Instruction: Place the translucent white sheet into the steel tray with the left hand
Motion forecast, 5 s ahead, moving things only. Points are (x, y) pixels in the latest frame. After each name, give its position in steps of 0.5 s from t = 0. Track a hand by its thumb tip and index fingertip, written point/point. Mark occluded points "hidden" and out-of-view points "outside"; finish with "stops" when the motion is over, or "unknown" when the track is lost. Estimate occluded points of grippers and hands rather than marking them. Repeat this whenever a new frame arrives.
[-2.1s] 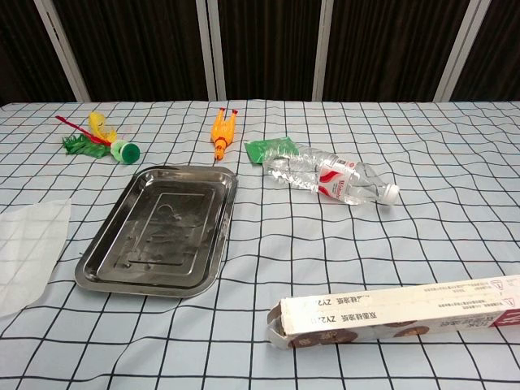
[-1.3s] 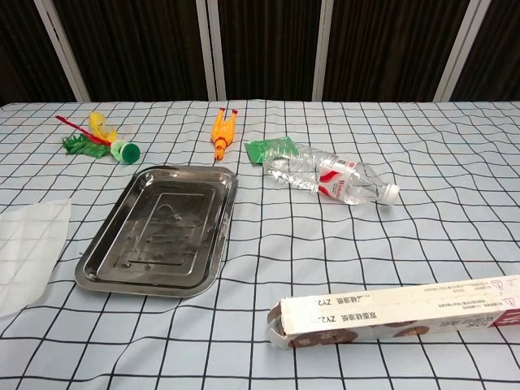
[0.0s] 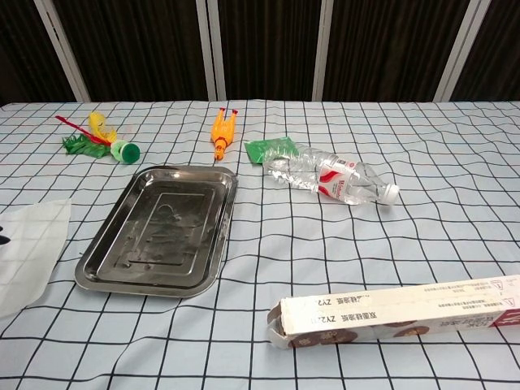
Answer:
translucent white sheet: (18, 257) (19, 253) (24, 246) (32, 239) (46, 223) (74, 181) (158, 165) (140, 225) (150, 222) (170, 228) (165, 232)
left robot hand: (0, 288)/(0, 260) (0, 284)/(0, 265) (1, 278)/(1, 272) (4, 271)/(5, 270) (11, 245)/(7, 244) (48, 163)/(42, 158) (123, 150)/(122, 142) (104, 239)/(106, 230) (115, 238)/(117, 232) (138, 243)/(140, 239) (121, 241)/(139, 223)

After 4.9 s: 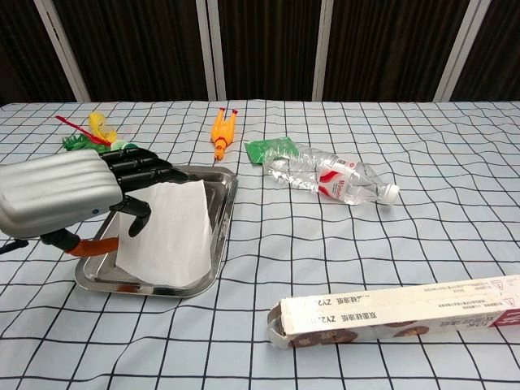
translucent white sheet: (165, 232) (166, 232) (166, 232) (166, 232) (165, 232) (163, 233) (166, 232) (172, 232) (177, 232) (175, 234) (171, 233)
left robot hand: (130, 241)/(132, 236) (84, 242)/(164, 171) (83, 240)/(146, 193) (97, 245)/(145, 209) (134, 251)/(175, 213) (128, 260)/(169, 226) (128, 253)/(175, 223) (130, 254)/(183, 225) (134, 253)/(190, 225) (129, 251)/(189, 228) (122, 249)/(182, 228)

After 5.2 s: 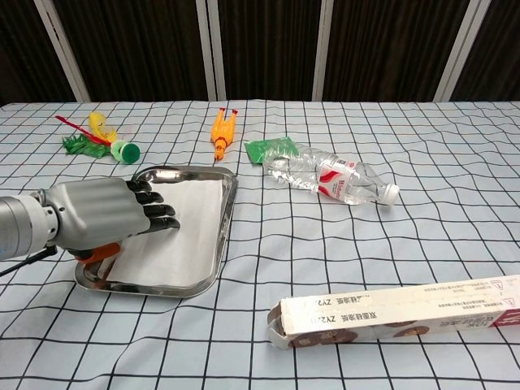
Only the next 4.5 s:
left robot hand: (119, 247)/(180, 227) (127, 240)/(184, 217) (77, 258)/(161, 191) (66, 334)/(162, 255) (99, 350)/(175, 259) (111, 349)/(178, 260) (98, 348)/(172, 265) (85, 346)/(167, 268) (78, 339)/(165, 266) (67, 340)/(159, 268)

